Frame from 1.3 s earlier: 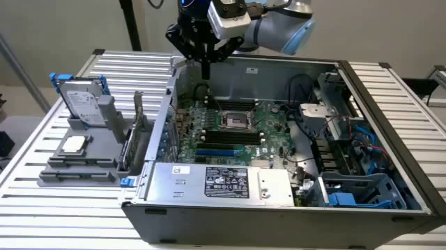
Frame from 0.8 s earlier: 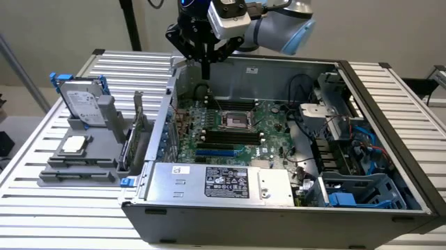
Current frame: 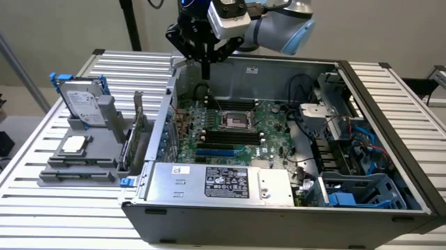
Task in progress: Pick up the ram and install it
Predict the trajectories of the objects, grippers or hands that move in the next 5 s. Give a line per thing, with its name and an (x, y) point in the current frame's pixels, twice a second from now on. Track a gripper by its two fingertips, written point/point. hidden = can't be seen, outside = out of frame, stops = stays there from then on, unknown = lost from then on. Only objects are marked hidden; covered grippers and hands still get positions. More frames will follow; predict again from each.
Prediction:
gripper: (207, 77)/(206, 77) (200, 77)/(199, 77) (187, 79)/(187, 79) (175, 81)/(175, 81) (163, 83)/(163, 83) (151, 85)/(151, 85) (139, 87)/(138, 87) (126, 89)/(126, 89) (114, 91)/(114, 91) (102, 93)/(102, 93) (90, 95)/(89, 95)

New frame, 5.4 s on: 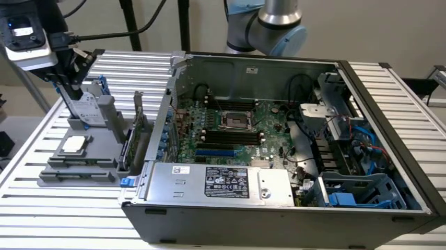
gripper: (80, 96)/(79, 96) (67, 98)/(67, 98) (57, 99)/(56, 99) (54, 101)/(54, 101) (52, 106)/(52, 106) (52, 111)/(52, 111) (53, 116)/(53, 116) (55, 120)/(54, 120) (55, 125)/(55, 125) stops

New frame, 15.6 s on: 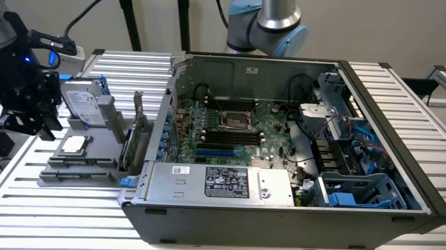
gripper: (55, 131)/(51, 137) (58, 129)/(50, 141) (60, 133)/(52, 144) (62, 136)/(55, 147) (64, 140)/(56, 151) (65, 144)/(58, 156) (67, 148)/(60, 159) (68, 151)/(62, 162) (70, 154)/(64, 165) (72, 157)/(66, 168) (74, 159)/(68, 171)

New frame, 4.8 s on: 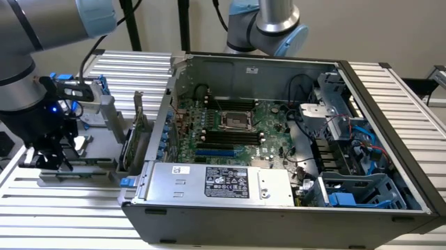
gripper: (73, 158)/(67, 169) (75, 161)/(69, 172) (77, 164)/(71, 175) (79, 166)/(73, 178) (80, 169)/(74, 180) (80, 169)/(75, 180) (80, 169)/(75, 180) (80, 169)/(75, 180) (79, 173)/(77, 177) stops

